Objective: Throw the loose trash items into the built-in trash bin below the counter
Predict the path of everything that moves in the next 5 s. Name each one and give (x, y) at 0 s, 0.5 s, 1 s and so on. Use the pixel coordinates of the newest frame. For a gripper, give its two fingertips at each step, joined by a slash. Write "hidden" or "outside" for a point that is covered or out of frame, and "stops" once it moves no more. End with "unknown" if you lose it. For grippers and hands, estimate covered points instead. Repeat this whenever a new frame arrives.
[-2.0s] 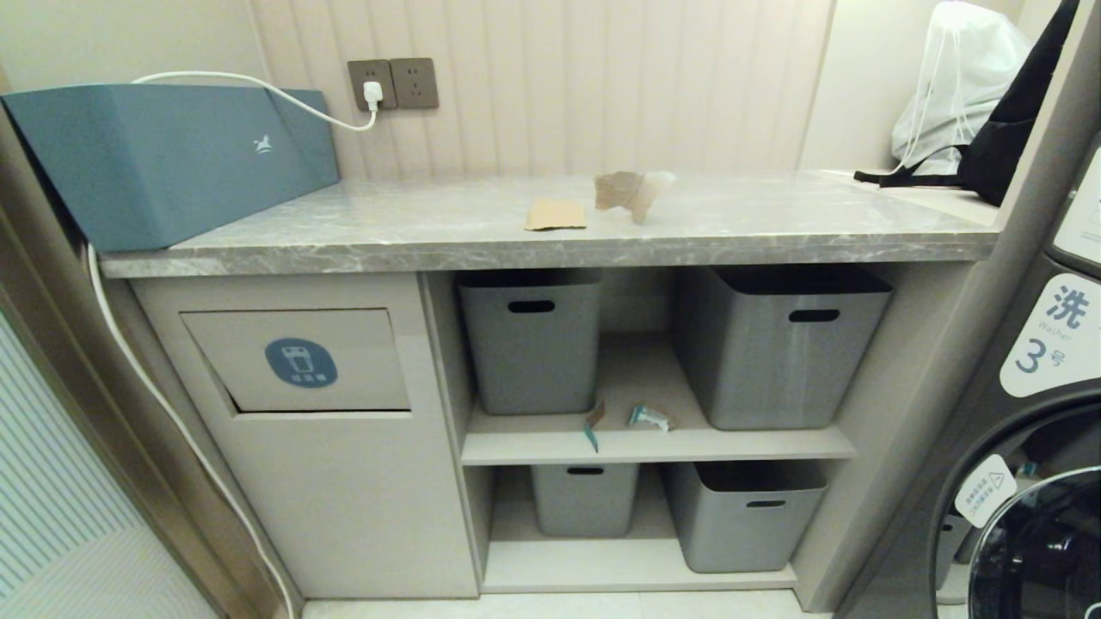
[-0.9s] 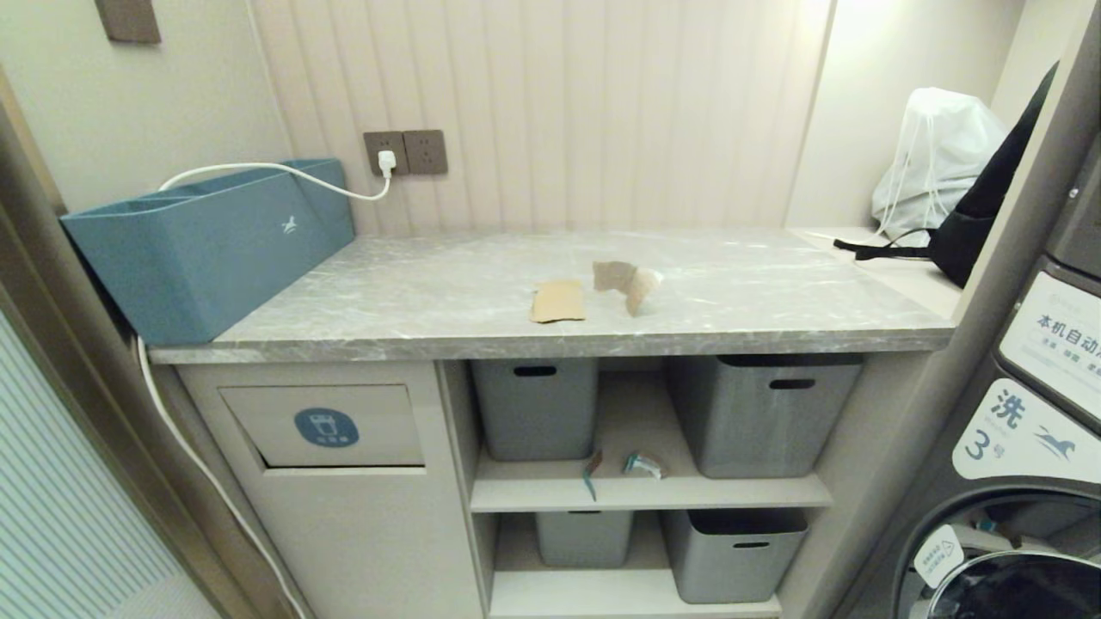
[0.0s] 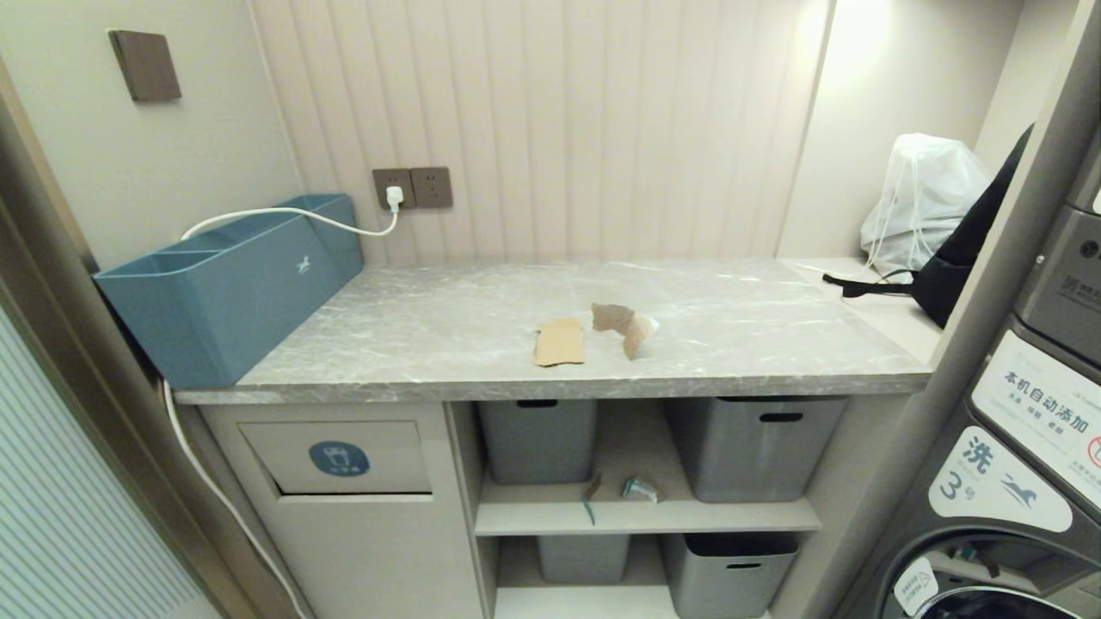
flat cardboard scrap: (559, 342) (559, 342) (559, 342) (559, 342) (559, 342) (559, 342) (563, 342) (577, 344) (590, 347) (592, 332) (550, 305)
bent torn cardboard scrap: (624, 327) (624, 327) (624, 327) (624, 327) (624, 327) (624, 327) (624, 327) (624, 327) (624, 327) (676, 338) (676, 333)
robot's left gripper: outside (245, 67)/(246, 63) (507, 183)/(511, 168) (510, 312)/(538, 287) (513, 338)/(549, 311) (529, 341)/(567, 315) (540, 347)/(578, 322) (558, 349)/(594, 326) (571, 354)/(595, 339) (581, 349)/(582, 348) (547, 318)/(548, 317)

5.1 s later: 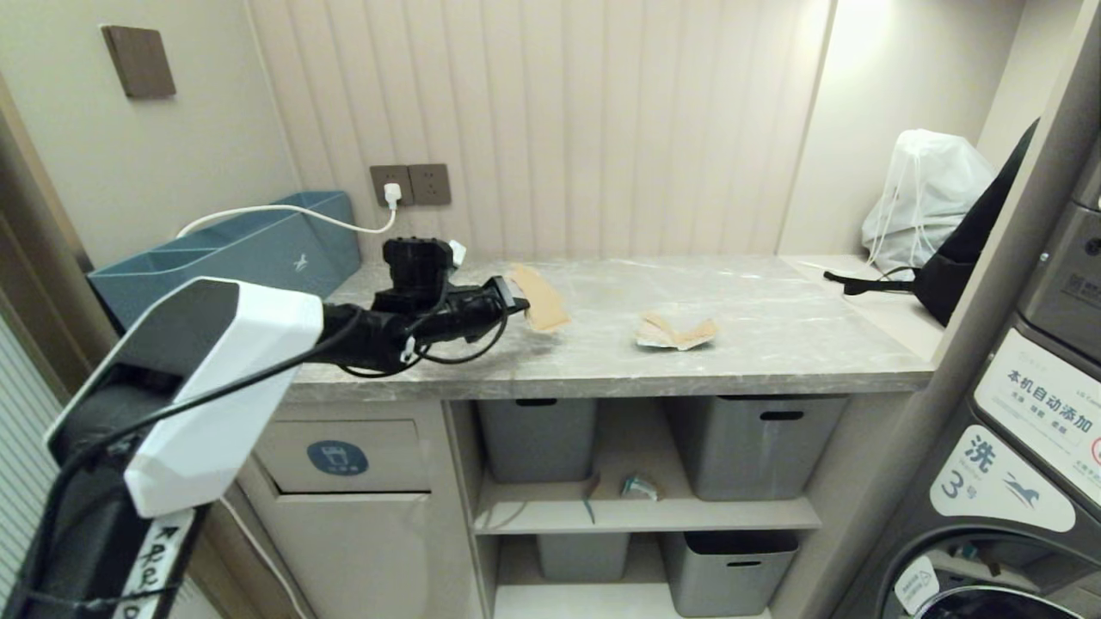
flat cardboard scrap: (538, 297) (384, 289) (155, 435) (177, 461) (233, 420) (270, 388) (296, 369) (309, 365) (313, 360) (313, 356) hidden
bent torn cardboard scrap: (676, 332) (679, 332) (683, 302) (689, 257) (696, 206) (699, 183) stops
trash bin flap with blue label: (337, 457) (337, 457) (328, 433) (314, 399) (300, 362) (295, 343) (296, 336) (296, 335) (298, 331) (301, 320) (301, 319)
robot's left gripper: (527, 302)/(528, 301) (375, 299)/(377, 298) (103, 469)/(106, 468) (152, 494)/(153, 491) (195, 438)/(195, 435) (270, 388)/(270, 386) (284, 373)/(284, 371) (298, 352)/(298, 350) (304, 350)/(304, 348) (309, 341)/(308, 326) (310, 356)/(309, 314)

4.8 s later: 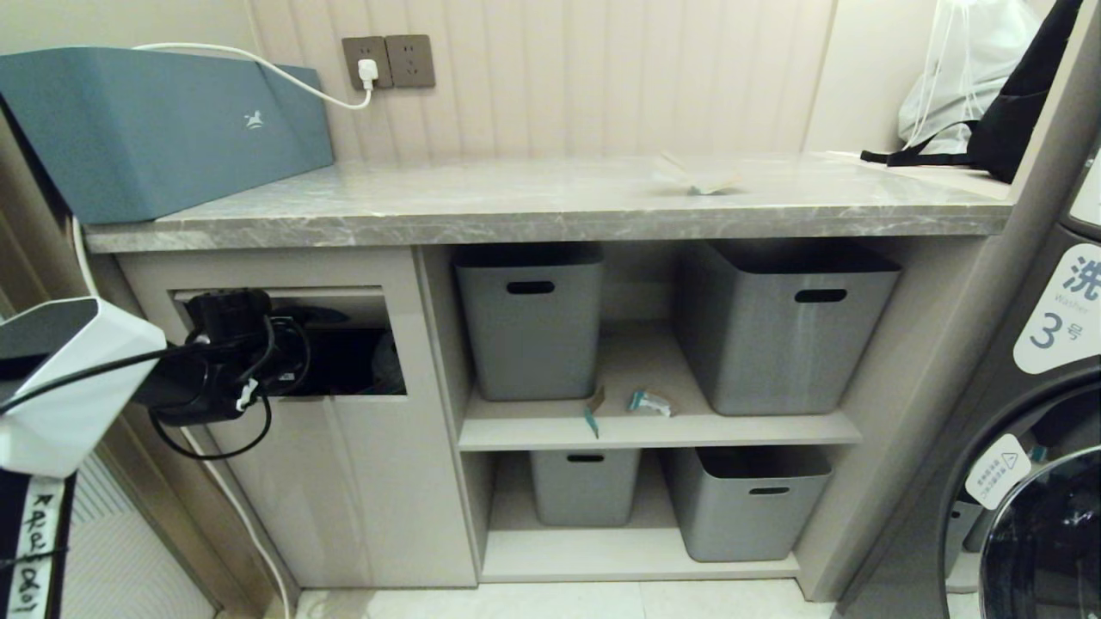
bent torn cardboard scrap: (700, 179) (700, 179) (700, 179) (695, 222) (688, 267) (682, 310) (675, 354) (671, 382) stops
trash bin flap with blue label: (303, 311) (298, 331) (298, 335) (306, 373) (318, 408) (331, 441) (344, 474) (351, 493) stops
robot's left gripper: (310, 349)/(309, 315) (301, 385)/(299, 334) (229, 395)/(229, 320) (150, 328)/(192, 273) (203, 292)/(224, 288) (452, 228)/(478, 226) (609, 281)/(664, 285) (638, 331)/(689, 306) (625, 375)/(672, 344) (619, 385)/(664, 354) (589, 275)/(639, 226)

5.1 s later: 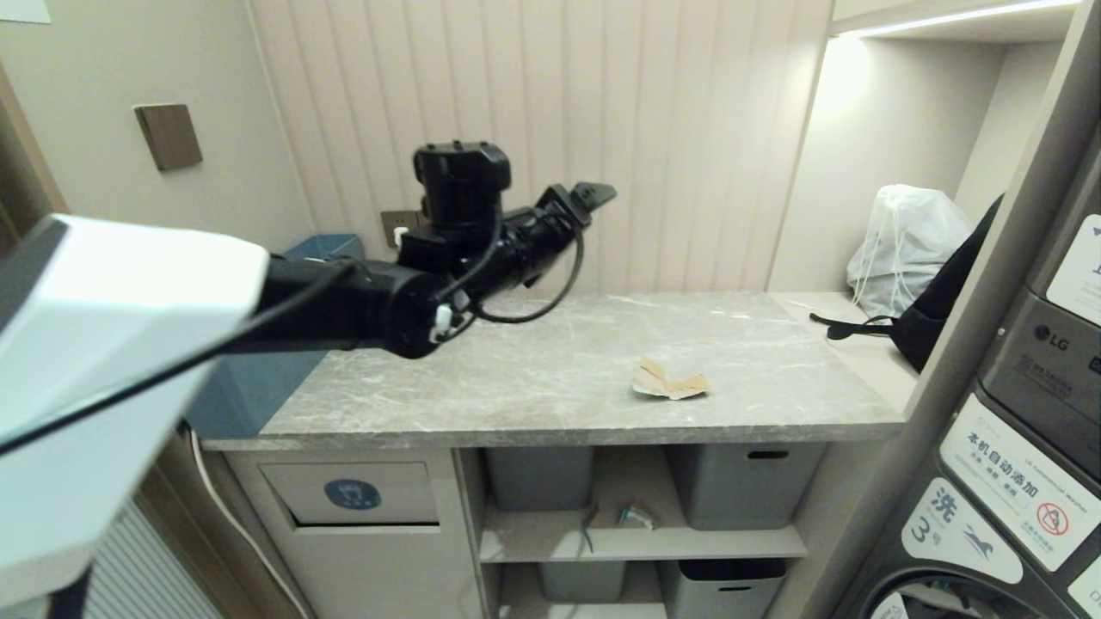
robot's left gripper: (559, 244)/(613, 189) (415, 155)/(479, 73) (358, 128)/(424, 30) (350, 132)/(416, 33) (351, 137)/(418, 42) (345, 138)/(412, 38) (342, 135)/(409, 33) (364, 234)/(451, 193) (371, 247)/(459, 217) (366, 242)/(455, 210) (358, 234)/(446, 199)
robot's right gripper: outside (843, 287)/(874, 295) (682, 331)/(724, 368) (695, 325)/(730, 371) (695, 343)/(732, 386) (686, 347)/(723, 388) (682, 351)/(718, 391) (670, 351)/(706, 390) (665, 351)/(701, 390) (666, 353)/(698, 387) (682, 371)/(683, 372)

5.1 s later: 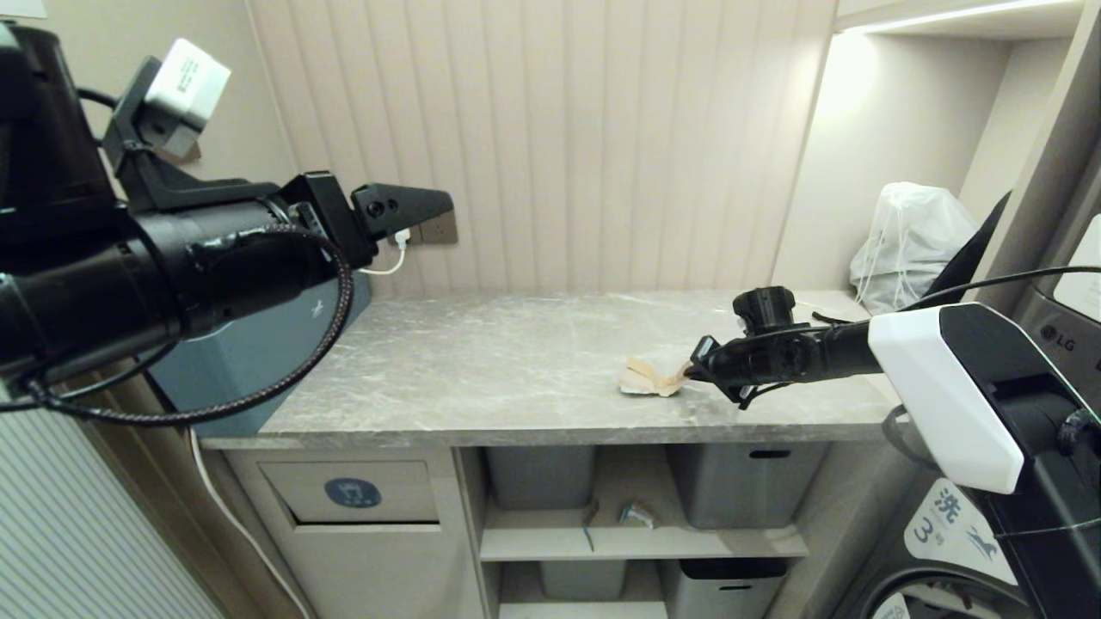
bent torn cardboard scrap: (655, 377) (647, 328) (599, 266) (563, 248) (546, 254) (540, 252) (542, 248) (535, 250) (472, 243) (366, 224) (314, 242)
robot's left gripper: (359, 234)/(446, 197) (423, 272)/(475, 191) (446, 317)/(486, 263) (463, 315)/(497, 260) (441, 284)/(472, 219) (493, 282)/(528, 210) (509, 272)/(530, 231) (515, 256)/(516, 254) (445, 248)/(447, 247) (331, 222)/(333, 220) (235, 243)/(236, 241)
robot's right gripper: (682, 370)/(683, 371) (683, 314)/(684, 316) (648, 224)/(649, 226) (602, 202)/(604, 205) (598, 212)/(600, 215) (590, 215)/(591, 218) (596, 201)/(598, 204) (590, 191)/(611, 221) (649, 221)/(651, 223) (797, 280)/(800, 281) (997, 488)/(1001, 487)

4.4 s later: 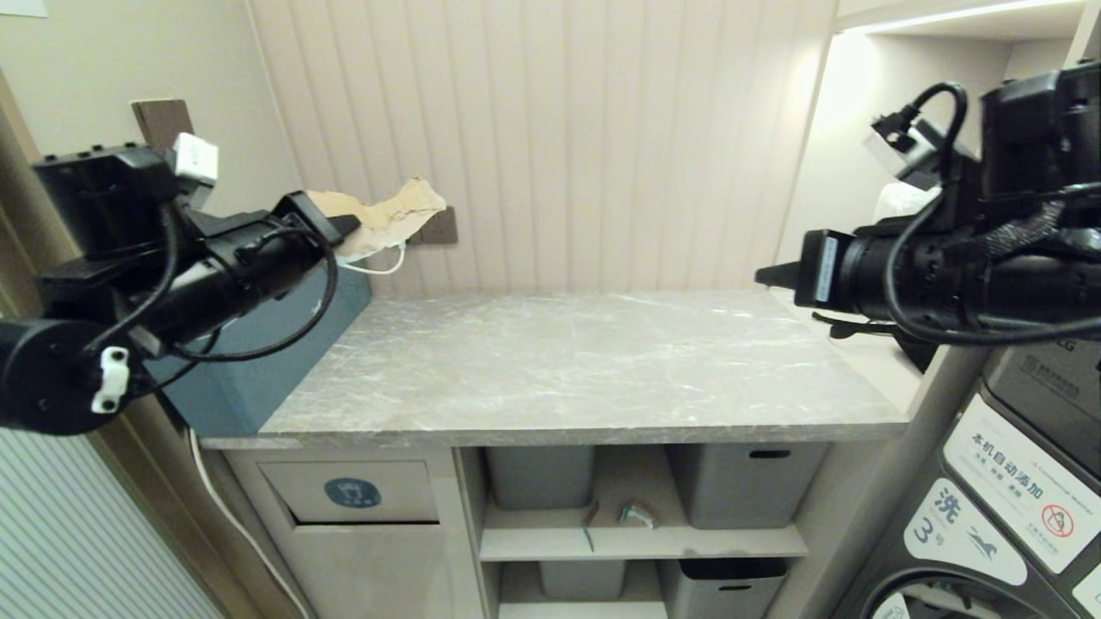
bent torn cardboard scrap: (377, 220) (325, 238) (272, 256) (222, 282) (200, 413) (184, 518) (192, 522) (189, 506) (185, 487) (183, 463) (210, 425)
trash bin flap with blue label: (351, 493) (351, 493) (351, 493) (351, 493) (351, 493) (350, 492) (346, 483) (336, 455) (324, 424) (312, 391) (303, 369)
robot's left gripper: (354, 222)/(356, 220) (251, 237)/(253, 235) (200, 253)/(202, 251) (194, 282)/(196, 280) (152, 375)/(155, 373) (136, 539)/(139, 538) (146, 538)/(149, 537) (164, 530)/(166, 529) (161, 497)/(161, 494) (162, 482)/(162, 479) (179, 434)/(179, 431)
robot's right gripper: (753, 273)/(756, 274) (968, 430)/(972, 430) outside outside outside stops

